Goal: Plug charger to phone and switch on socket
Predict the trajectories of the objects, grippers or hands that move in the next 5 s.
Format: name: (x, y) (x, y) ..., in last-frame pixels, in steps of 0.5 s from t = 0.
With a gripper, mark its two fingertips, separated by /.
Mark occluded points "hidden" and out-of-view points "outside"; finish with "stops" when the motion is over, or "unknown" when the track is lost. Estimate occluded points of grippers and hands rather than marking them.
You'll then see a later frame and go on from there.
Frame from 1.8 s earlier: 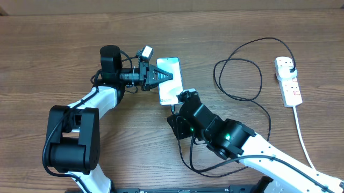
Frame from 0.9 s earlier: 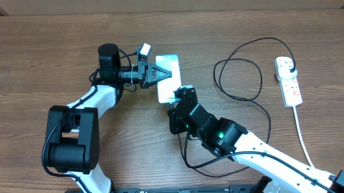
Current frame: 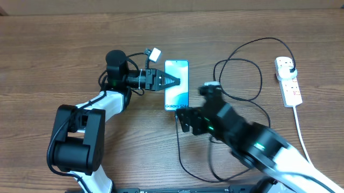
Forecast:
Galaxy smartphone with blue screen: (176, 85) (187, 92) (181, 95) (180, 97) (179, 99) stops
robot's left gripper: (180, 81)/(180, 81) (189, 88)/(189, 88) (184, 92)/(184, 92) (179, 98)/(184, 97) (174, 98)/(183, 96) (170, 96)/(185, 94) (163, 95)/(183, 93) (131, 81)/(157, 81) (66, 84)/(105, 80) (59, 99)/(99, 94) (41, 131)/(83, 122)
robot's right gripper: (180, 112)/(205, 108) (213, 125)/(240, 120) (202, 119)/(230, 118) (195, 118)/(222, 118) (194, 117)/(222, 117) (192, 117)/(220, 117) (192, 116)/(220, 116) (236, 105)/(240, 107) (292, 99)/(292, 99) (297, 80)/(297, 81) (297, 80)/(297, 80)

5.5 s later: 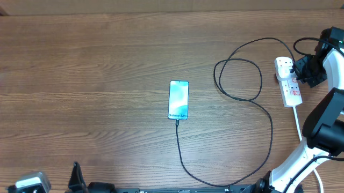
robot's left gripper: (35, 174)/(77, 163) (39, 182)/(80, 172) (39, 182)/(80, 172) outside outside outside/(67, 187) (71, 118)/(102, 113) (91, 115)/(117, 110) (93, 115)/(121, 112) (89, 115)/(116, 111) (85, 116)/(112, 111)
robot's right gripper: (299, 79)/(299, 79) (297, 80)/(297, 80) (294, 81)/(294, 81) (304, 79)/(304, 79) outside outside outside outside outside outside outside

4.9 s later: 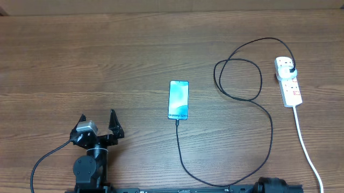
robot's right gripper: outside outside outside outside outside outside (286, 149)/(323, 144) (268, 108)/(300, 105) (256, 104)/(285, 102) (251, 105)/(278, 105) (250, 107)/(276, 107)

